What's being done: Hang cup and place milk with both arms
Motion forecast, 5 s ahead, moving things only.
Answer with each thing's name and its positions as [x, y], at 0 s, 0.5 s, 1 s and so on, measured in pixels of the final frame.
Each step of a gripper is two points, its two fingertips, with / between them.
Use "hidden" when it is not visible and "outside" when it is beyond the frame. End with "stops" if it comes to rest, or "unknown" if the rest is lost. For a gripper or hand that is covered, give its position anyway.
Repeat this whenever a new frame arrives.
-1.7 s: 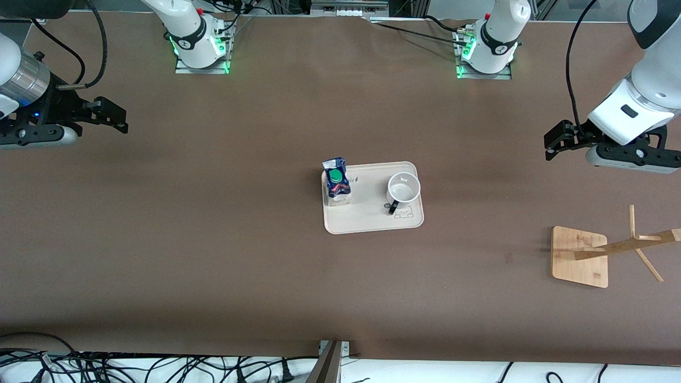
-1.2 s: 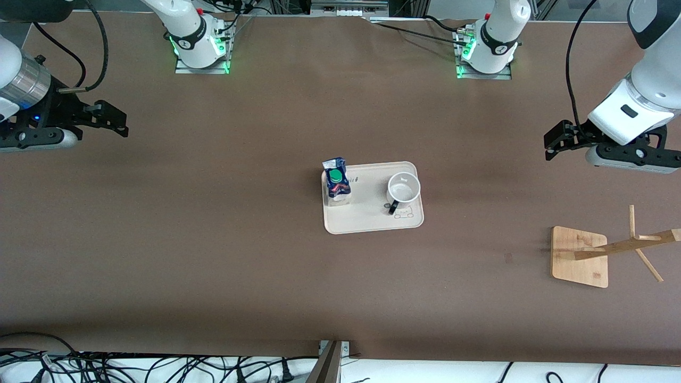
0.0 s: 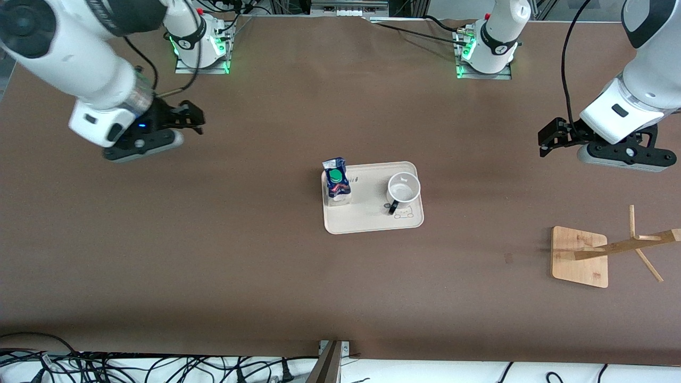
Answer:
blue and white milk carton: [337, 181] [337, 181] [337, 181] [337, 181] [337, 181] [337, 181] [319, 187] [259, 201] [189, 202] [174, 191] [174, 191]
robot's left gripper: [542, 153]/[586, 160] [540, 155]/[583, 161] [535, 156]/[579, 163] [536, 163]/[580, 170] [536, 163]/[580, 170] [535, 165]/[579, 172] [535, 168]/[579, 175] [494, 151]/[535, 162] [438, 156]/[472, 172] [390, 171]/[415, 185] [385, 177]/[399, 186]
robot's right gripper: [158, 142]/[197, 132] [238, 158]/[273, 147] [300, 171]/[333, 163] [318, 175]/[349, 167] [319, 179]/[349, 171] [328, 179]/[341, 176] [321, 177]/[335, 174] [239, 195]/[255, 192] [168, 198]/[184, 196] [158, 189]/[174, 187] [145, 193]/[177, 189]

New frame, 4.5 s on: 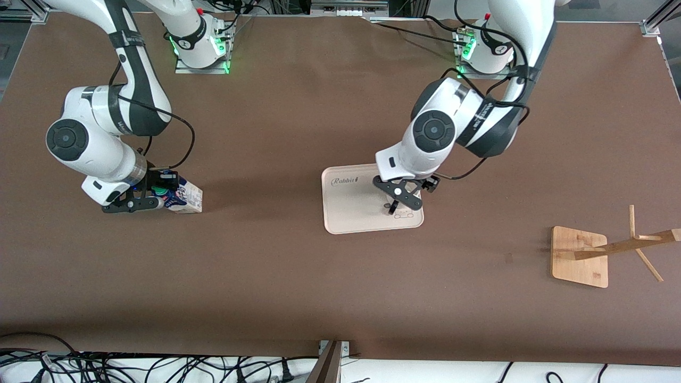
white smiley cup with black handle: [403, 189] [403, 189] [405, 188] [462, 197] [519, 205] [572, 213] [597, 216] [621, 236] [623, 241] [621, 239] [626, 251]
robot's left gripper: [392, 170]/[418, 185] [383, 177]/[400, 187] [390, 181]/[391, 182] [409, 186]/[410, 186] [499, 196]/[501, 196] [559, 207]/[561, 207] [587, 207]/[589, 207] [606, 206]/[609, 206] [588, 200]/[617, 201] [562, 180]/[604, 182] [578, 149]/[623, 151]
robot's right gripper: [158, 189]/[174, 187] [147, 192]/[177, 189] [118, 188]/[155, 184] [81, 151]/[123, 146] [75, 149]/[118, 145] [69, 149]/[111, 146] stops

